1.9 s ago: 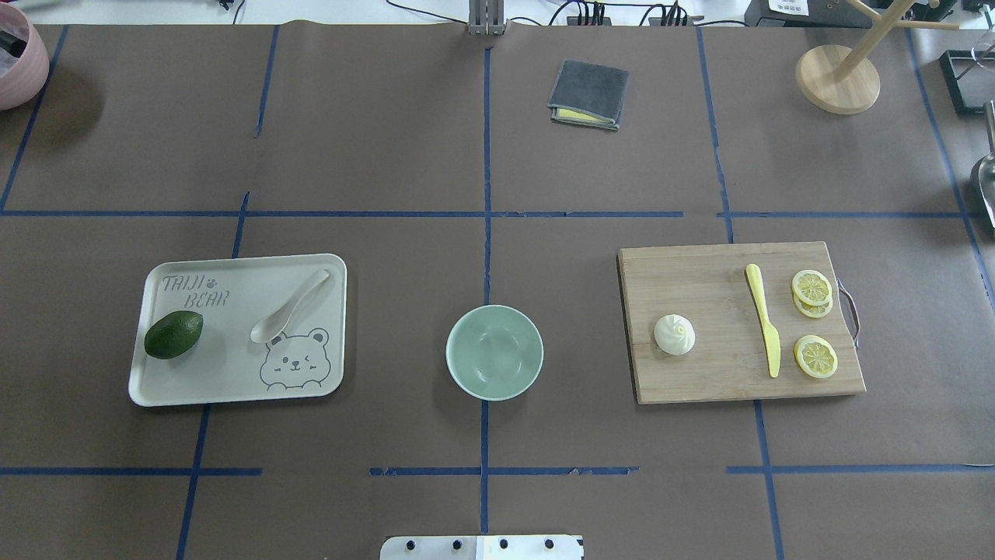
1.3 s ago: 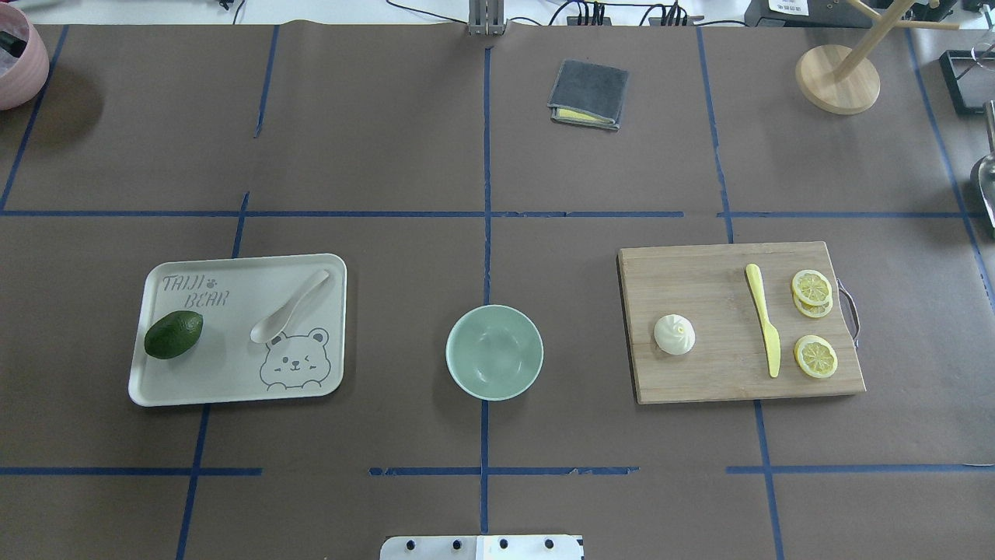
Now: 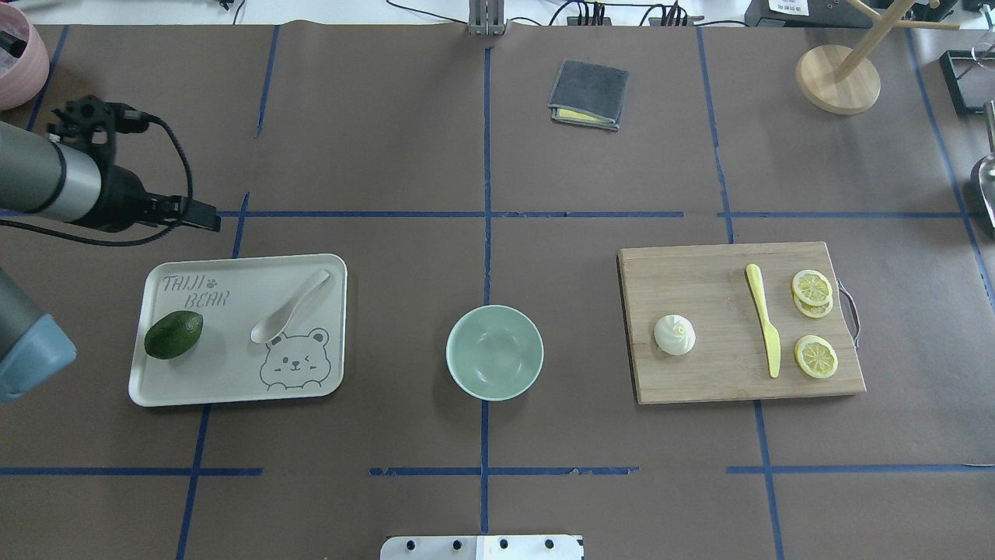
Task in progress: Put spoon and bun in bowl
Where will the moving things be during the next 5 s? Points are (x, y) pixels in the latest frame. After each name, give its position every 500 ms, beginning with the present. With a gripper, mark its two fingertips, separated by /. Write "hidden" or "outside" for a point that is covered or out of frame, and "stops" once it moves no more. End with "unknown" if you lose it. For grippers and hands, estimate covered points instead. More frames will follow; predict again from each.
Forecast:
white ceramic spoon: (289, 306) (289, 306) (289, 306) (290, 307) (290, 307) (284, 293) (279, 280) (305, 259) (349, 246) (382, 253) (406, 260)
robot's left gripper: (149, 214)/(206, 220) (236, 264)/(291, 265) (270, 288)/(322, 292) (282, 295)/(323, 298) (294, 298)/(314, 300) (297, 299)/(307, 300) (288, 288)/(299, 289) (297, 244)/(308, 243) (352, 234)/(363, 230) (388, 246)/(398, 242) (395, 247)/(406, 242)
robot's right gripper: outside outside outside outside outside outside (986, 155)/outside (849, 176)/(904, 186) (710, 230)/(766, 239) (648, 288)/(704, 295) (646, 322)/(698, 326)

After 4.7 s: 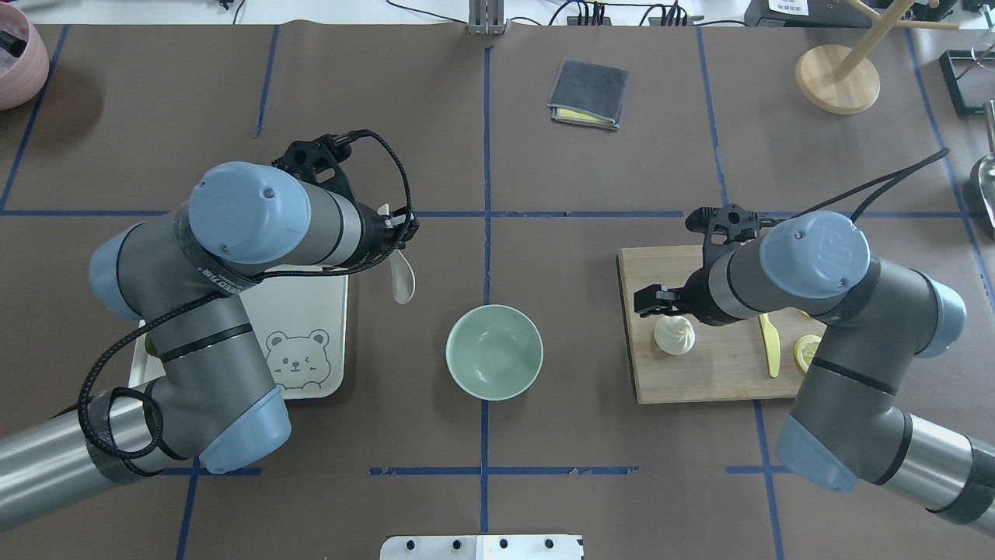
white ceramic spoon: (396, 257) (414, 262) (432, 267) (454, 282) (480, 315) (486, 328) (490, 336) stops
white round bun: (673, 334) (671, 333) (670, 332) (669, 325) (665, 308) (646, 298) (607, 299) (532, 330) (501, 344) stops
robot's left gripper: (392, 247)/(402, 242) (397, 246)/(408, 241) (412, 250)/(422, 245) (449, 269)/(459, 264) (472, 306)/(482, 301) (467, 312)/(492, 299) (413, 276)/(474, 255) (298, 189)/(365, 186) (194, 146)/(264, 155) (106, 120)/(179, 139) outside/(57, 134)
robot's right gripper: (644, 309)/(699, 313) (649, 328)/(698, 331) (662, 331)/(677, 332) (664, 320)/(672, 320) (666, 302)/(672, 303) (662, 294)/(668, 295) (609, 286)/(615, 286) (531, 323)/(537, 323) (491, 336)/(499, 336) (464, 332)/(525, 337) (476, 322)/(540, 327)

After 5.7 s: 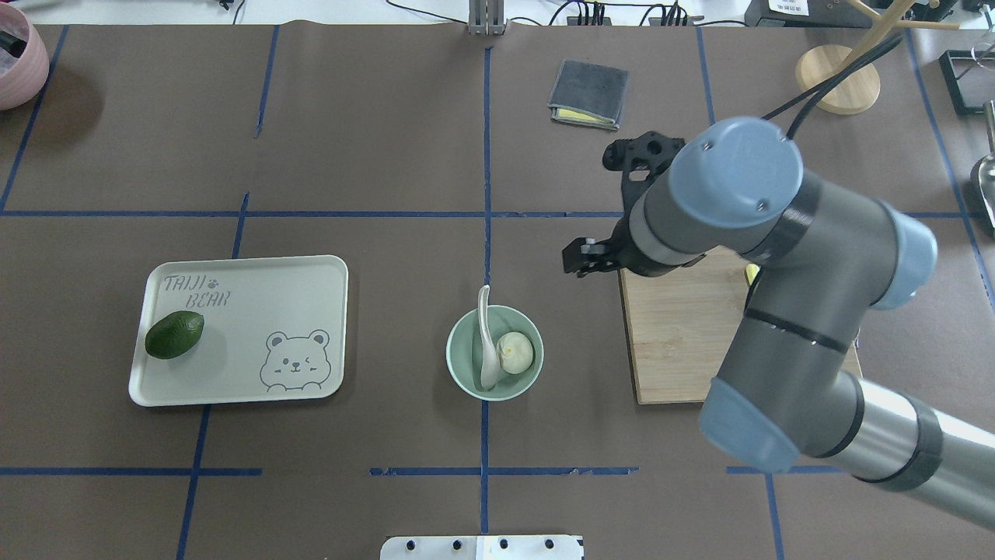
robot's right gripper: (610, 254)/(675, 249) (763, 195)/(827, 185) (934, 182)/(993, 170) outside outside outside outside outside outside stops

